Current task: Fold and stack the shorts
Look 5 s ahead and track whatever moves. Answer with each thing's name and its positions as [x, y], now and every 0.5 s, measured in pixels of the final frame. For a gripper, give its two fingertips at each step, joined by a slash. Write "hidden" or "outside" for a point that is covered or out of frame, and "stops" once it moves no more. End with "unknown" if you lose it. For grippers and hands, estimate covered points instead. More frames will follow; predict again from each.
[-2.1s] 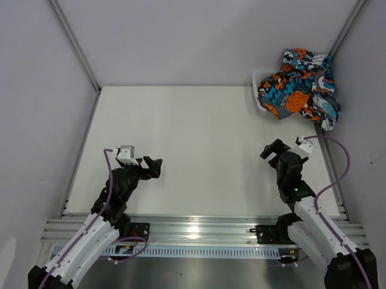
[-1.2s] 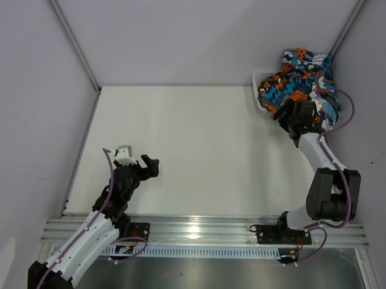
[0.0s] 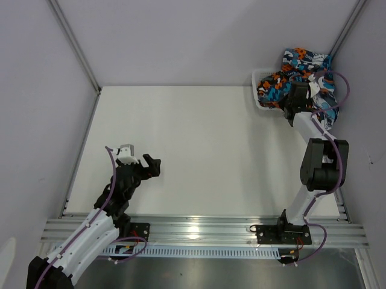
teal and orange patterned shorts: [302, 85] [276, 84] [224, 116] [212, 144] [209, 151] [209, 151] [208, 150] [204, 150] [198, 149] stops
robot's left gripper: [141, 162]/[159, 160] [141, 162]/[159, 160] [141, 162]/[159, 160] [142, 160]/[159, 159] [166, 164]/[185, 169] [201, 180]/[218, 194] [210, 193]/[225, 209] [215, 202]/[216, 204] [201, 191]/[210, 200] [194, 188]/[211, 202] [203, 179]/[221, 191]
robot's right gripper: [283, 102]/[283, 102] [256, 53]/[256, 53] [211, 77]/[217, 76] [216, 112]/[232, 111] [247, 120]/[261, 125] [250, 137]/[259, 140] [249, 143]/[253, 144] [248, 145]/[248, 145] [235, 128]/[235, 128] [218, 130]/[218, 130] [216, 129]/[216, 129]

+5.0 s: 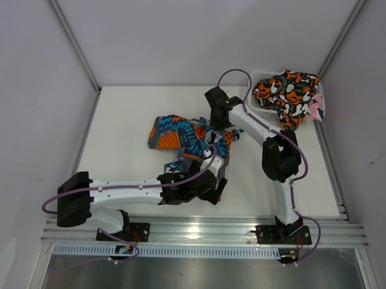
teal and orange patterned shorts: [196, 149] [193, 146] [195, 150] [193, 150] [194, 152] [194, 152] [194, 152] [193, 151] [191, 151] [215, 147] [228, 150]
robot's left gripper: [201, 180]/[220, 191] [209, 182]/[224, 192] [214, 192]/[214, 192] [188, 186]/[188, 186] [181, 185]/[181, 185] [177, 183]/[177, 183] [175, 182]/[175, 182] [174, 182]/[174, 182] [175, 182]/[175, 182] [176, 165]/[176, 165] [148, 151]/[148, 151]
robot's right gripper: [216, 129]/[216, 129] [216, 128]/[216, 128] [220, 127]/[220, 127] [208, 132]/[215, 132] [234, 124]/[244, 127] [255, 143]/[263, 149] [254, 142]/[260, 149] [249, 137]/[253, 143] [250, 131]/[250, 131] [283, 113]/[283, 113] [282, 112]/[282, 112]

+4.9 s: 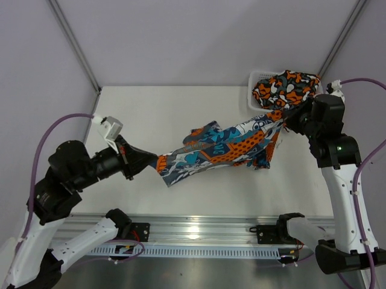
teal and orange patterned shorts: [226, 146] [242, 166] [277, 180] [270, 178] [264, 175] stops
robot's left gripper: [157, 155]/[157, 155] [94, 146]/[94, 146] [168, 165]/[173, 170] [206, 178]/[216, 191] [229, 191]/[244, 203] [234, 201]/[248, 213] [230, 206]/[241, 214] [232, 202]/[238, 206] [237, 203]/[237, 203] [230, 200]/[230, 200] [224, 201]/[233, 217]
robot's right gripper: [284, 113]/[284, 113] [291, 115]/[291, 115] [282, 116]/[282, 116] [261, 114]/[261, 114] [261, 105]/[261, 105] [262, 105]/[262, 105] [261, 108]/[261, 108] [261, 110]/[261, 110] [261, 113]/[261, 113] [261, 115]/[261, 115] [259, 116]/[259, 116]

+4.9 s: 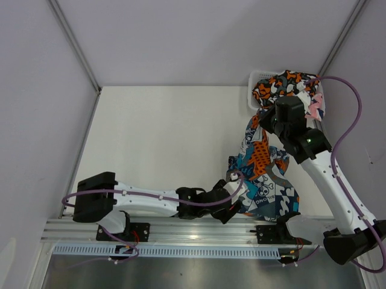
teal and orange patterned shorts: [264, 176] [262, 177] [262, 177] [262, 177] [253, 169] [237, 159] [198, 150] [200, 157] [221, 168] [232, 173] [233, 173]
robot's left gripper: [224, 198]/[234, 212] [225, 205]/[229, 223] [229, 206]/[230, 214] [228, 201]/[228, 201] [218, 193]/[218, 193] [189, 169]/[189, 169] [143, 153]/[143, 153] [73, 132]/[73, 132] [89, 124]/[89, 124] [185, 177]/[196, 190] [193, 183]/[207, 196]
robot's right gripper: [260, 116]/[260, 116] [257, 116]/[257, 116] [257, 116]/[257, 116] [257, 116]/[257, 116] [265, 113]/[265, 113] [258, 102]/[258, 102] [256, 108]/[256, 108] [275, 117]/[275, 117] [240, 107]/[240, 107] [248, 106]/[248, 106] [249, 107]/[249, 107]

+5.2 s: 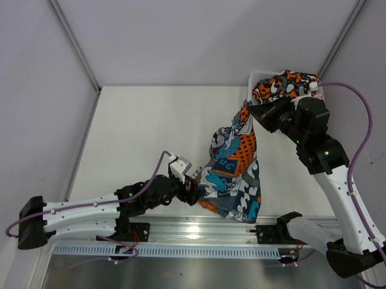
teal and orange patterned shorts: [233, 173] [233, 173] [233, 173] [233, 173] [231, 171] [216, 163] [193, 160] [163, 161] [175, 167] [188, 170] [191, 150]
robot's left gripper: [191, 178]/[205, 190] [196, 185]/[209, 197] [193, 181]/[207, 192] [197, 188]/[203, 193] [203, 189]/[203, 189] [193, 173]/[193, 173] [122, 143]/[122, 143] [95, 138]/[95, 138] [68, 138]/[68, 138] [142, 112]/[142, 112] [142, 96]/[142, 96]
robot's right gripper: [249, 107]/[249, 107] [249, 108]/[249, 108] [249, 108]/[249, 108] [249, 108]/[249, 108] [250, 108]/[250, 108] [260, 110]/[260, 110] [258, 106]/[258, 106] [237, 116]/[237, 116] [263, 131]/[263, 131] [228, 108]/[228, 108] [229, 94]/[229, 94]

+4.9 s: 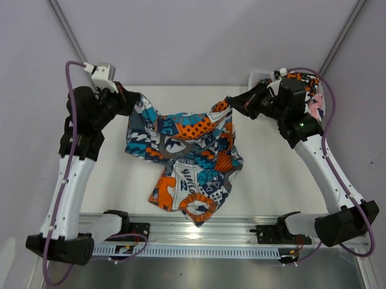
teal and orange patterned shorts: [188, 157] [192, 136] [174, 132] [184, 164] [200, 170] [200, 163] [201, 156] [201, 151] stops
robot's left gripper: [139, 94]/[139, 94] [127, 79]/[127, 79] [64, 125]/[64, 125] [112, 81]/[112, 81] [141, 111]/[141, 111] [136, 107]/[137, 106] [121, 114]/[135, 102] [156, 126]/[175, 122] [187, 158]/[207, 163] [191, 165]/[211, 173] [203, 169]/[222, 181]
robot's right gripper: [227, 101]/[227, 101] [228, 74]/[228, 74] [267, 95]/[267, 95] [246, 81]/[246, 81] [227, 103]/[227, 103] [211, 80]/[214, 94] [217, 75]/[227, 86] [241, 120]/[253, 124] [248, 130]/[259, 133] [244, 125]/[253, 128] [248, 127]/[248, 127]

